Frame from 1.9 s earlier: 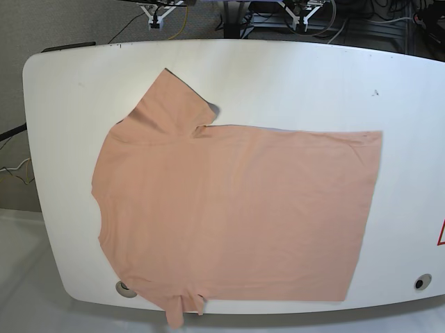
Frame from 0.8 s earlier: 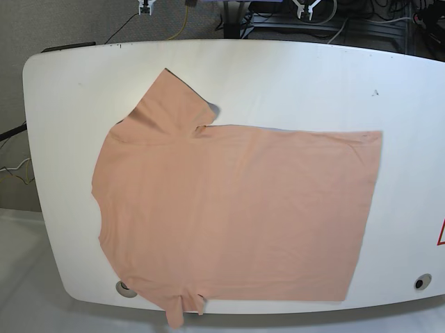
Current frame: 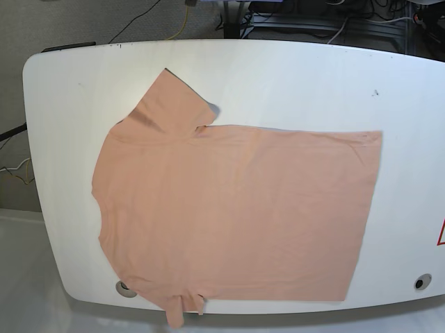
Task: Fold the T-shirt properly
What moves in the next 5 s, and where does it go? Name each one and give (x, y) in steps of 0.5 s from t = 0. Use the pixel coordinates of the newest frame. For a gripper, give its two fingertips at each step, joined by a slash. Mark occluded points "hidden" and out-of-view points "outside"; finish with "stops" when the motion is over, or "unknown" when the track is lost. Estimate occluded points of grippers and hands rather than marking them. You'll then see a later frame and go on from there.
robot's left gripper: outside outside outside (330, 5)/(330, 5) (331, 22)/(331, 22) (334, 41)/(333, 40) (341, 73)/(341, 73) (352, 104)/(343, 101) (363, 115)/(346, 110) (367, 120)/(348, 115) (366, 118)/(348, 113)
robot's right gripper: outside outside outside outside (96, 12)/(95, 12) (88, 39)/(87, 39) (97, 61)/(96, 61) (108, 78)/(107, 79) (132, 85)/(119, 87) (135, 81)/(119, 82) (148, 88)/(133, 89)

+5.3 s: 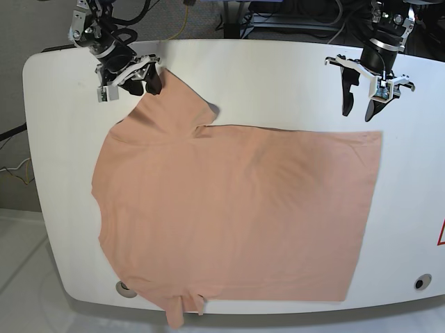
robot's left gripper: (365, 119)/(346, 114) (363, 117)/(342, 110) (364, 120)/(344, 114) (365, 122)/(345, 116) (388, 129)/(367, 125) (402, 127)/(382, 123) (422, 117)/(406, 121) (435, 118)/(424, 126) (417, 133)/(405, 141) (394, 139)/(381, 142) (387, 139)/(376, 141)
robot's right gripper: (159, 93)/(145, 94) (163, 96)/(149, 97) (166, 97)/(152, 98) (159, 94)/(158, 94) stops

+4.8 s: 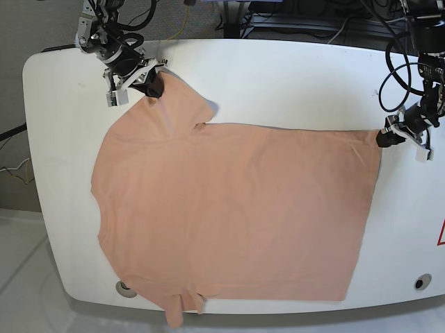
peach T-shirt: (227, 203) (227, 203) (227, 203) (225, 200) (221, 189) (224, 174) (225, 161) (225, 148) (222, 158) (223, 170) (224, 173)
robot's left gripper: (387, 139)/(380, 141) (386, 139)/(374, 143) (375, 138)/(373, 139) (373, 136)/(373, 136) (368, 125)/(367, 125) (376, 112)/(375, 112) (384, 97)/(384, 97) (389, 83)/(389, 83) (385, 104)/(385, 104) (388, 136)/(388, 136) (388, 135)/(388, 135)
robot's right gripper: (159, 94)/(158, 94) (159, 94)/(158, 94) (159, 94)/(158, 94) (157, 93)/(156, 93) (135, 86)/(135, 86) (123, 79)/(122, 80) (118, 70)/(117, 70) (108, 58)/(107, 58) (102, 83)/(101, 83) (96, 111)/(95, 111) (101, 119)/(100, 119)

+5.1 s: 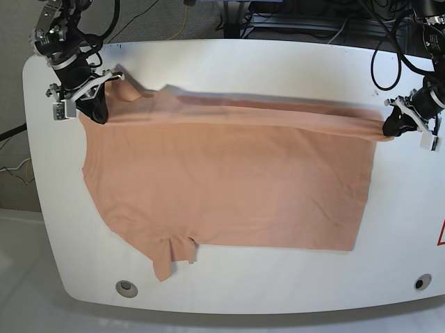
peach T-shirt: (224, 173) (227, 173) (229, 173) (229, 174) (230, 174) (230, 174) (231, 175) stops
robot's left gripper: (389, 136)/(388, 136) (391, 141)/(390, 141) (392, 149)/(391, 149) (398, 161)/(398, 161) (396, 160)/(395, 159) (396, 158)/(395, 158) (397, 168)/(397, 168) (399, 169)/(398, 169) (402, 165)/(398, 166) (411, 170)/(399, 171) (417, 175)/(403, 177)
robot's right gripper: (102, 121)/(102, 121) (100, 129)/(99, 129) (99, 134)/(98, 134) (100, 147)/(99, 147) (100, 144)/(100, 144) (100, 150)/(99, 150) (101, 159)/(100, 159) (99, 164)/(99, 164) (110, 165)/(103, 164) (108, 164)/(92, 163) (102, 152)/(84, 151)

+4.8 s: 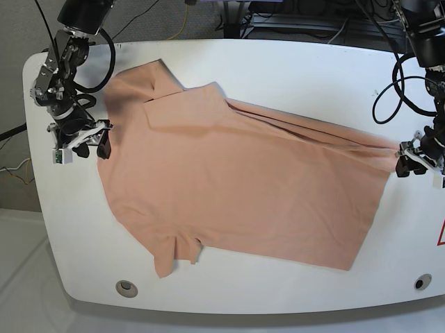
robot's left gripper: (416, 175)/(401, 176) (420, 180)/(405, 182) (421, 177)/(407, 178) (413, 167)/(399, 167) (412, 161)/(397, 162) (413, 169)/(398, 169) (410, 166)/(396, 166) (409, 158)/(394, 158) (395, 153)/(380, 151) (411, 164)/(397, 164) (411, 161)/(396, 160)
robot's right gripper: (108, 157)/(90, 156) (94, 143)/(76, 142) (99, 135)/(81, 132) (132, 125)/(115, 124) (139, 122)/(123, 122) (140, 120)/(123, 120) (140, 116)/(123, 117) (141, 115)/(124, 116) (149, 118)/(132, 120) (140, 115)/(122, 116) (144, 116)/(127, 118)

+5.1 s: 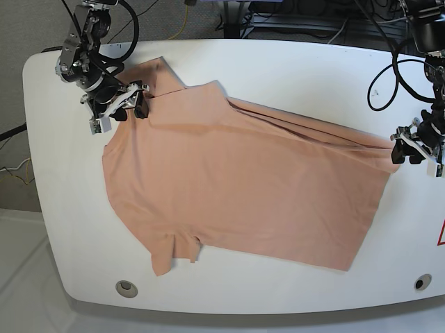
robot's left gripper: (411, 163)/(396, 162) (410, 164)/(395, 163) (409, 155)/(393, 154) (407, 147)/(392, 146) (408, 149)/(393, 148) (413, 153)/(398, 153) (388, 146)/(372, 142) (383, 149)/(367, 145) (381, 155)/(367, 153) (397, 166)/(386, 165) (435, 171)/(419, 173)

